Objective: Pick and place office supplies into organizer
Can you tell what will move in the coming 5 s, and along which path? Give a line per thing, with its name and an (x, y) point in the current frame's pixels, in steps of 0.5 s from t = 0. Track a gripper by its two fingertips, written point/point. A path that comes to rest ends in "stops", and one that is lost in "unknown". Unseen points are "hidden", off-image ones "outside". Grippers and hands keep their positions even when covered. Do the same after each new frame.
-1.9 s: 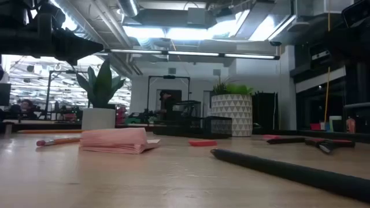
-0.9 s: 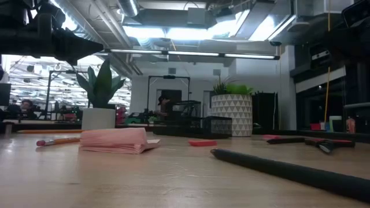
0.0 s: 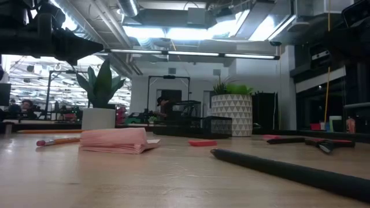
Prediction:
robot's right gripper: (323, 36)/(321, 37) (323, 36)/(321, 37) (323, 36)/(321, 37) (323, 36)/(321, 37) (323, 36)/(321, 37) (323, 36)/(321, 37) (323, 36)/(321, 37) (323, 36)/(321, 37) (323, 36)/(321, 37) (315, 31)/(314, 32) (298, 36)/(297, 36)

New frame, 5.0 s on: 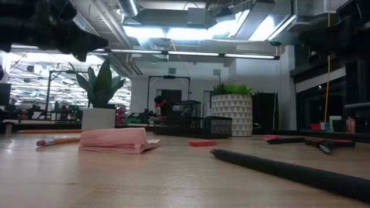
robot's left gripper: (109, 44)/(109, 44) (126, 52)/(126, 52) (130, 47)/(130, 47) stops
robot's right gripper: (298, 36)/(297, 36) (283, 40)/(282, 40) (267, 65)/(267, 65) (265, 79)/(266, 79) (265, 101)/(269, 102) (264, 116)/(272, 116) (263, 125)/(271, 125) (267, 137)/(275, 136) (266, 139)/(275, 138) (268, 140)/(274, 139) (270, 140)/(273, 139)

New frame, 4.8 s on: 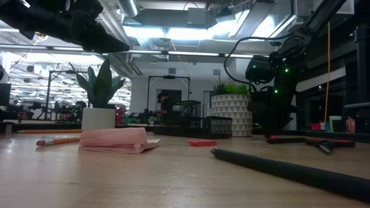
pink eraser: (273, 137) (276, 137) (270, 124) (253, 104) (230, 83) (207, 65) (183, 62) (168, 73) (168, 89) (168, 102) (170, 114)
robot's left gripper: (129, 49)/(129, 49) (129, 49)/(129, 49) (129, 49)/(129, 49) (127, 45)/(127, 45) (120, 59)/(120, 59) (122, 62)/(122, 62) stops
robot's right gripper: (269, 140)/(273, 139) (270, 140)/(273, 139) (267, 123)/(270, 124) (248, 94)/(249, 96) (220, 60)/(220, 62) (204, 61)/(205, 63) (178, 63)/(180, 64) (164, 71)/(166, 71) (165, 87)/(168, 86) (166, 103)/(169, 101) (167, 115)/(170, 113)

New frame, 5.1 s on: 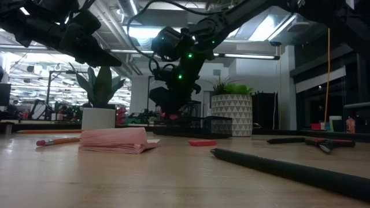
pink eraser: (170, 116) (171, 117) (171, 117) (172, 114) (169, 130) stops
robot's left gripper: (121, 64)/(121, 64) (121, 65)/(121, 64) (121, 65)/(121, 64) (121, 64)/(121, 64) (121, 65)/(121, 64) (121, 64)/(121, 64) (122, 63)/(122, 63) (122, 61)/(122, 61) (120, 68)/(120, 68) (117, 71)/(117, 71) (111, 82)/(111, 82)
robot's right gripper: (168, 115)/(171, 114) (168, 115)/(171, 114) (169, 115)/(172, 114) (170, 112)/(173, 110) (169, 113)/(175, 109) (161, 105)/(168, 101) (161, 75)/(165, 73) (185, 70)/(186, 70) (204, 50)/(204, 50) (207, 56)/(207, 56) (206, 55)/(206, 56)

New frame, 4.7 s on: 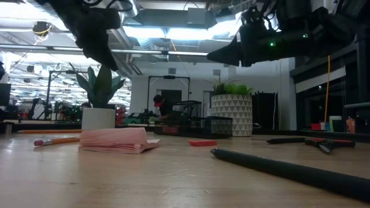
robot's left gripper: (116, 71)/(116, 71) (108, 86)/(109, 86) (83, 94)/(87, 96) (67, 108)/(71, 111) (72, 119)/(76, 121) (69, 128)/(73, 130) (67, 132)/(71, 134) (67, 134)/(71, 135) stops
robot's right gripper: (207, 57)/(207, 57) (206, 57)/(206, 57) (207, 62)/(207, 62) (207, 65)/(207, 65) (208, 67)/(208, 67) stops

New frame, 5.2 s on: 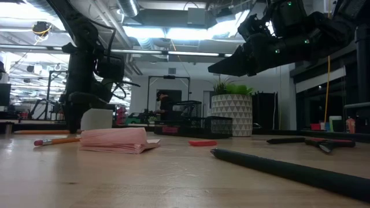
orange pencil: (58, 132) (61, 128) (93, 109) (133, 86) (166, 67) (174, 66) (180, 72) (185, 88) (189, 106) (195, 105) (195, 105)
robot's left gripper: (70, 135)/(70, 135) (75, 130)/(75, 130) (93, 110)/(93, 110) (144, 71)/(145, 70) (172, 59)/(172, 59) (177, 58)/(178, 57) (182, 70)/(183, 69) (185, 80)/(186, 80) (185, 81)/(186, 79) (188, 64)/(189, 62) (175, 67)/(175, 66)
robot's right gripper: (208, 70)/(208, 70) (209, 70)/(209, 71) (209, 71)/(209, 71) (209, 71)/(209, 71) (209, 72)/(209, 72) (209, 72)/(209, 72) (209, 72)/(209, 72) (209, 73)/(209, 73) (209, 73)/(209, 73) (210, 76)/(210, 76) (210, 77)/(210, 77)

